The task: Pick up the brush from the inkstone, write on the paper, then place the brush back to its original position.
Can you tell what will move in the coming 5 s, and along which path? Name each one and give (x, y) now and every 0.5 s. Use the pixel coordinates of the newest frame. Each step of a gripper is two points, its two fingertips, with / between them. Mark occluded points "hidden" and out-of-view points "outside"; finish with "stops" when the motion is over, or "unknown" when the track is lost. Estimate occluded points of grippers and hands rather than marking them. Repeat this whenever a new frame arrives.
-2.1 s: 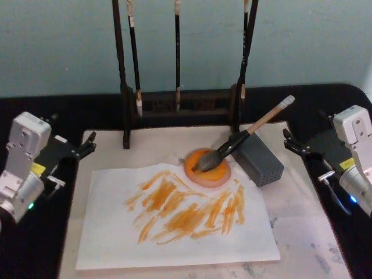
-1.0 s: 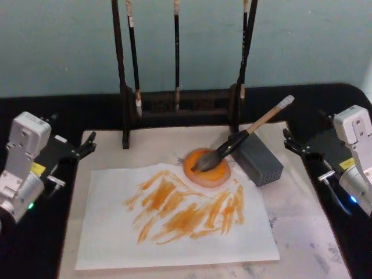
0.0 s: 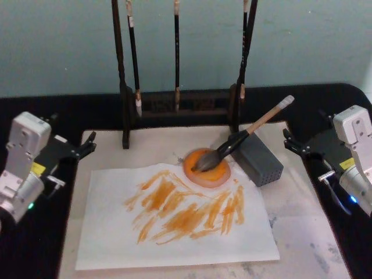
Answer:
large calligraphy brush: (240, 137) (240, 137) (240, 137) (240, 137) (240, 137) (240, 137) (240, 137) (241, 138) (241, 138) (240, 132) (234, 120)
robot's right gripper: (285, 129)/(319, 110) (285, 129)/(319, 110) (278, 123)/(308, 117) (270, 110)/(291, 121) (260, 100)/(277, 116) (257, 102)/(274, 118) (258, 102)/(274, 117) (261, 105)/(270, 113) (265, 108)/(268, 111) (265, 107)/(268, 110) (261, 83)/(264, 86)

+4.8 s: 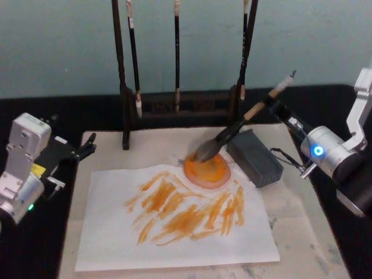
large calligraphy brush: (239, 124) (226, 113) (205, 118) (182, 131) (165, 150) (154, 162) (148, 170) (143, 173) (142, 173) (141, 170) (141, 164)
robot's right gripper: (264, 93)/(267, 96) (243, 76)/(247, 77) (216, 80)/(221, 78) (185, 95)/(189, 92) (164, 114)/(168, 110) (151, 127)/(155, 122) (143, 135)/(147, 130) (137, 140)/(141, 135) (137, 139)/(141, 134) (135, 136)/(139, 131) (133, 131)/(137, 126)

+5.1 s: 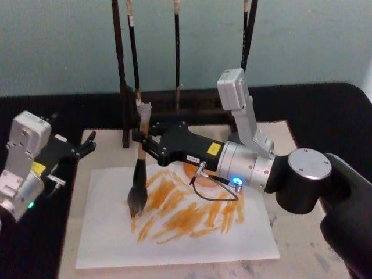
large calligraphy brush: (141, 163) (141, 156) (141, 148) (142, 144) (163, 132) (185, 121) (210, 118) (237, 117) (239, 123) (242, 129) (241, 134)
robot's right gripper: (134, 130)/(138, 125) (134, 125)/(138, 120) (135, 119)/(140, 114) (135, 115)/(140, 110) (144, 101)/(149, 96) (180, 86)/(186, 82) (221, 81)/(227, 79) (253, 83)/(258, 84) (264, 91)/(268, 94) (267, 101)/(270, 104) (267, 107)/(270, 111)

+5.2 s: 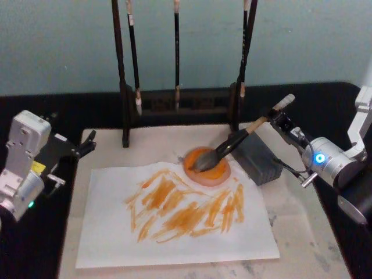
robot's right gripper: (266, 110)/(269, 113) (267, 111)/(270, 114) (268, 110)/(270, 113) (267, 111)/(270, 115) (267, 111)/(271, 116) (263, 106)/(274, 120) (261, 103)/(276, 123) (268, 114)/(284, 133) (271, 126)/(292, 140) (263, 127)/(296, 127) (259, 133)/(294, 128)

